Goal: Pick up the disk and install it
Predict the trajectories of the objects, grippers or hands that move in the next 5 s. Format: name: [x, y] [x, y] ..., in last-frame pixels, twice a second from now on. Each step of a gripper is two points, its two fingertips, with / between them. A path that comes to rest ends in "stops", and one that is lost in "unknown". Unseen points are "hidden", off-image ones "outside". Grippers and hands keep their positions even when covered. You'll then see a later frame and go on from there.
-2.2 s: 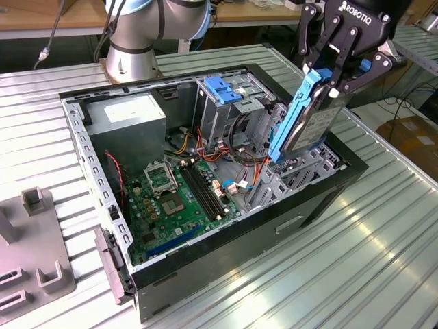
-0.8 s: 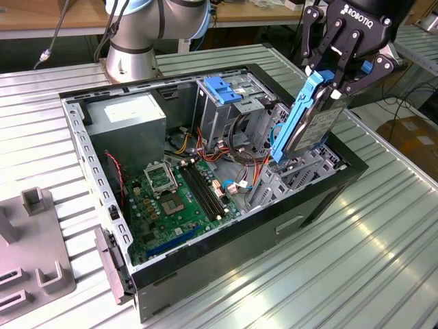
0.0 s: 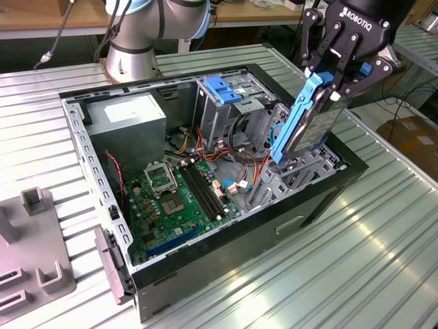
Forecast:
hard disk in blue caddy: [318, 115] [318, 116] [319, 117] [319, 118] [318, 120] [317, 122] [316, 124] [314, 126] [313, 127] [312, 130] [310, 132]
gripper: [310, 96]/[324, 108] [311, 97]/[324, 109] [312, 97]/[325, 109] [312, 99]/[325, 111] [311, 101]/[324, 113] [309, 104]/[322, 116] [308, 106]/[321, 118] [307, 108]/[320, 119] [306, 110]/[318, 121] [305, 112]/[317, 124] [303, 115]/[315, 126]

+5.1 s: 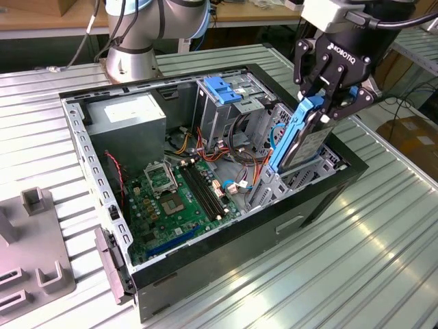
hard disk in blue caddy: [310, 133] [308, 136] [306, 139] [304, 143] [302, 148] [300, 152] [297, 156] [295, 159] [294, 162] [291, 167] [287, 173]
gripper: [303, 115]/[315, 127] [302, 118]/[313, 129] [300, 121]/[311, 133] [297, 126]/[309, 137] [294, 131]/[305, 143] [292, 135]/[303, 146] [290, 138]/[301, 150] [289, 141]/[299, 153] [287, 144]/[297, 155] stops

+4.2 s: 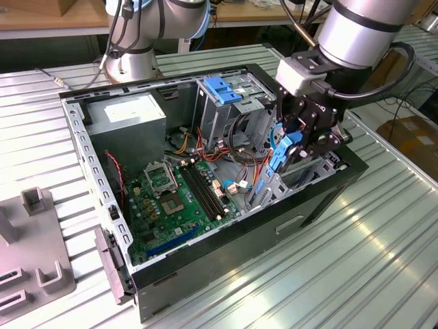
hard disk in blue caddy: [293, 163] [289, 169] [286, 176] [283, 182] stops
gripper: [286, 146]/[296, 157] [286, 147]/[296, 158] [286, 147]/[296, 158] [285, 146]/[298, 160] [286, 148]/[296, 159] [291, 153]/[291, 153] [291, 154]/[291, 154] [292, 154]/[292, 154] [293, 154]/[293, 154] [297, 152]/[297, 152] [297, 152]/[297, 152]

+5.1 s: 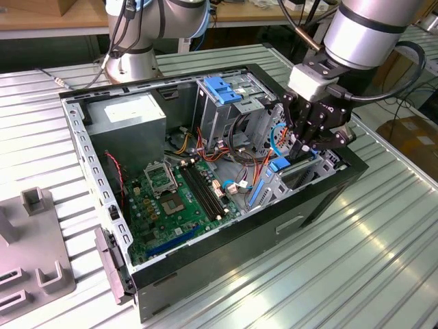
gripper: [297, 152]/[297, 152] [302, 149]/[302, 149] [305, 147]/[305, 147] [307, 145]/[307, 145] [308, 143]/[308, 143] [305, 140]/[305, 140] [301, 136]/[301, 136] [297, 132]/[297, 132] [297, 131]/[297, 131] [300, 130]/[300, 130] [303, 128]/[303, 128]

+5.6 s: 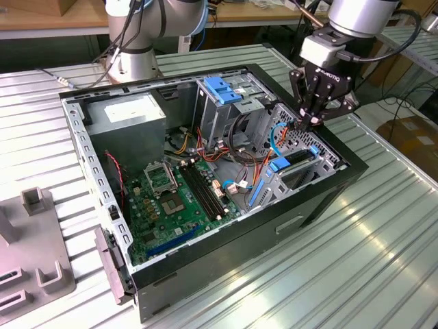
gripper: [306, 126]/[306, 126] [308, 125]/[308, 125] [311, 124]/[311, 124] [313, 123]/[313, 123] [313, 120]/[320, 124] [313, 118]/[324, 124] [315, 118]/[325, 123] stops

